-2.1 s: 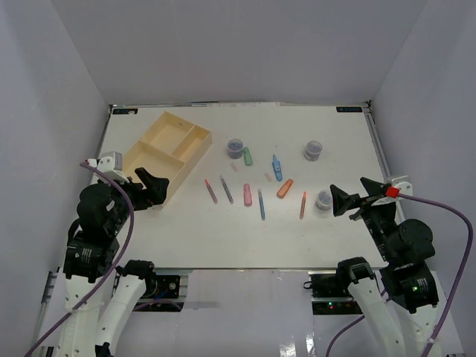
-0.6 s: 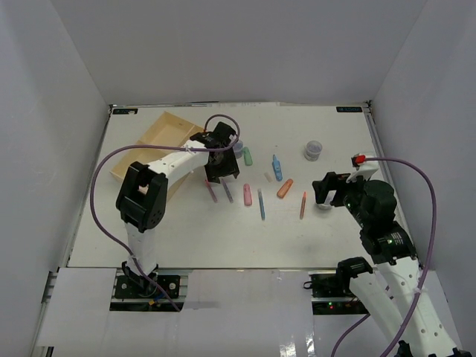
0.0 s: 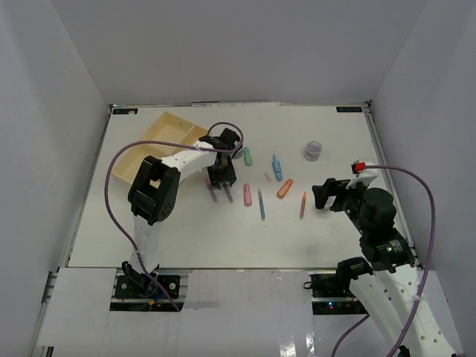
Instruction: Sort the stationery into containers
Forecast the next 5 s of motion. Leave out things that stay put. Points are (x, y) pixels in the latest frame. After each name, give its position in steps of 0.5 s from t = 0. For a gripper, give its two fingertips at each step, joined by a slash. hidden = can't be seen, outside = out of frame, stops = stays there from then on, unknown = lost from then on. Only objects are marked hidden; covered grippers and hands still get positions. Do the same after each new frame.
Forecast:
grey pen: (227, 190) (227, 190) (225, 159) hidden (166, 137) (163, 137) (159, 137) stops
blue pen: (261, 205) (261, 205) (261, 205) (261, 205) (261, 205) (261, 205) (261, 205) (261, 205) (261, 205) (257, 196) (249, 180)
robot's left gripper: (220, 188)/(230, 185) (226, 188)/(228, 187) (224, 156)/(226, 156) (162, 109)/(164, 110) (166, 126)/(168, 127) (160, 125)/(178, 131) (210, 125)/(234, 126) (250, 209)/(271, 209) (256, 211)/(270, 211) (261, 210)/(263, 210) (251, 186)/(252, 186)

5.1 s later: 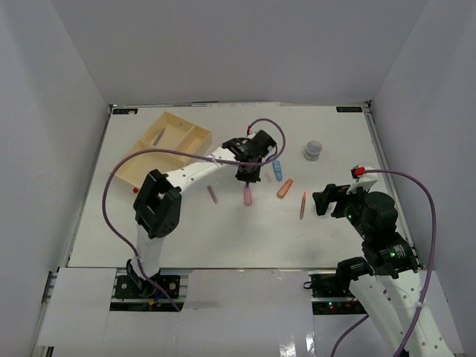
blue pen: (248, 178) hidden hidden (167, 138) (164, 138) (164, 138) hidden hidden hidden (164, 138) (164, 138)
orange pen: (303, 205) (303, 205) (303, 205) (303, 205) (303, 205) (303, 205) hidden hidden hidden (267, 162) (254, 155)
robot's left gripper: (247, 180)/(248, 180) (184, 126)/(186, 126) (172, 129)/(174, 130) (165, 126)/(182, 132) (151, 118)/(176, 117) (172, 161)/(194, 161) (177, 159)/(198, 160) (178, 159)/(200, 161) (189, 161)/(208, 163) (228, 152)/(241, 159) (248, 152)/(257, 159)
robot's right gripper: (313, 193)/(338, 190) (308, 194)/(332, 189) (303, 197)/(325, 190) (301, 196)/(323, 190) (299, 198)/(322, 197) (291, 207)/(310, 207) (297, 214)/(307, 216) (300, 213)/(304, 214) (295, 201)/(297, 202) (264, 171)/(265, 170) (254, 168)/(255, 167)

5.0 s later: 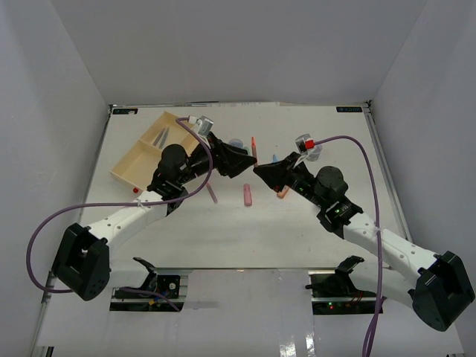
orange pen: (254, 155) (251, 155) (250, 155) (250, 155) (229, 155) (211, 167) (208, 170) (208, 170) (208, 170) (208, 170) (213, 165)
robot's left gripper: (247, 151)/(256, 159) (255, 155)/(261, 160) (259, 156)/(261, 158) (259, 159)/(260, 160) (237, 157)/(239, 158) (215, 172)/(217, 173) (213, 175)/(215, 175) (213, 175)/(215, 176) (213, 174)/(215, 175) (213, 175)/(215, 175) (220, 168)/(222, 170)
robot's right gripper: (254, 167)/(256, 166) (251, 168)/(252, 167) (250, 167)/(251, 166) (247, 177)/(256, 170) (261, 187)/(280, 181) (255, 166)/(277, 159) (261, 178)/(274, 171) (261, 177)/(270, 172) (263, 176)/(270, 173) (266, 175)/(268, 174) (258, 154)/(260, 153)

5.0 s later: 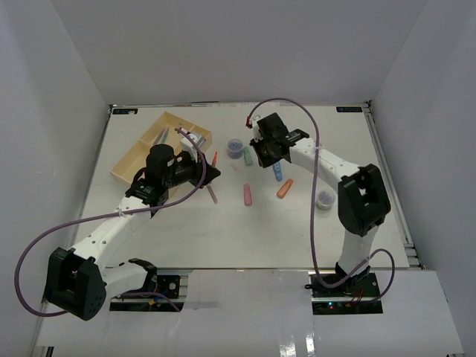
orange pen: (212, 167) (222, 153) (224, 151) (225, 154) (225, 157) (226, 158) (226, 158) (228, 158) (229, 157) stops
translucent peach pen cap: hidden (249, 118) (242, 121) (232, 126) (226, 132) (227, 134) (227, 135) (228, 137) (229, 139) stops
robot's left gripper: (219, 171)/(220, 172) (232, 146)/(233, 148) (232, 157)/(233, 159) (234, 158)/(235, 160) (234, 159)/(235, 161) (234, 161)/(235, 163) (235, 161)/(235, 163) (235, 163)/(236, 165) (237, 161)/(238, 163) (240, 157)/(241, 159) (240, 158)/(240, 160)
robot's right gripper: (261, 163)/(262, 162) (254, 114)/(256, 113) (237, 121)/(238, 119) (227, 126)/(228, 124) (225, 131)/(225, 129) (225, 133)/(226, 131) (225, 133)/(226, 131) (227, 137)/(228, 135) (229, 138)/(230, 136) (227, 144)/(230, 136) (236, 152)/(247, 131)

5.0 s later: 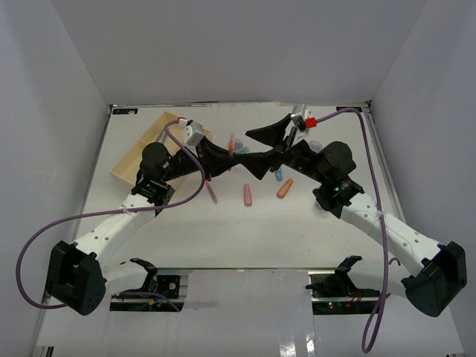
translucent peach pen cap: (232, 138) (234, 145) (234, 148) hidden hidden hidden hidden hidden hidden hidden hidden
robot's left gripper: (240, 157)/(241, 159) (239, 164)/(240, 166) (238, 167)/(239, 169) (237, 166)/(238, 168) (237, 166)/(238, 168) (237, 166)/(238, 168) (237, 166)/(238, 168) (239, 163)/(240, 165) (240, 161)/(241, 163) (240, 160)/(241, 161) (240, 157)/(241, 159)
robot's right gripper: (235, 153)/(246, 131) (236, 134)/(253, 112) (224, 141)/(239, 128) (222, 141)/(231, 133) (220, 142)/(226, 138) (221, 144)/(223, 142) (221, 145)/(223, 143) (223, 143)/(225, 141) stops

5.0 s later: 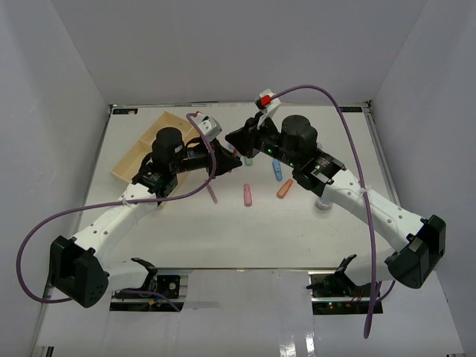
orange pen: (234, 155) (235, 155) (234, 157) (234, 155) (233, 156) (232, 157) (230, 160) (230, 170) (232, 172) hidden (231, 166)
robot's left gripper: (240, 158)/(241, 159) (241, 157)/(242, 158) (240, 158)/(241, 160) (239, 157)/(240, 159) (237, 154)/(239, 156) (236, 161)/(237, 162) (235, 160)/(237, 162) (235, 173)/(237, 175) (237, 176)/(238, 178) (236, 172)/(238, 173) (237, 169)/(238, 170)
robot's right gripper: (226, 140)/(228, 139) (227, 140)/(229, 139) (226, 144)/(228, 142) (226, 144)/(228, 142) (225, 142)/(227, 140) (223, 148)/(225, 146) (221, 146)/(223, 144) (223, 158)/(225, 156) (224, 161)/(227, 159) (225, 164)/(230, 160) (227, 165)/(241, 155)

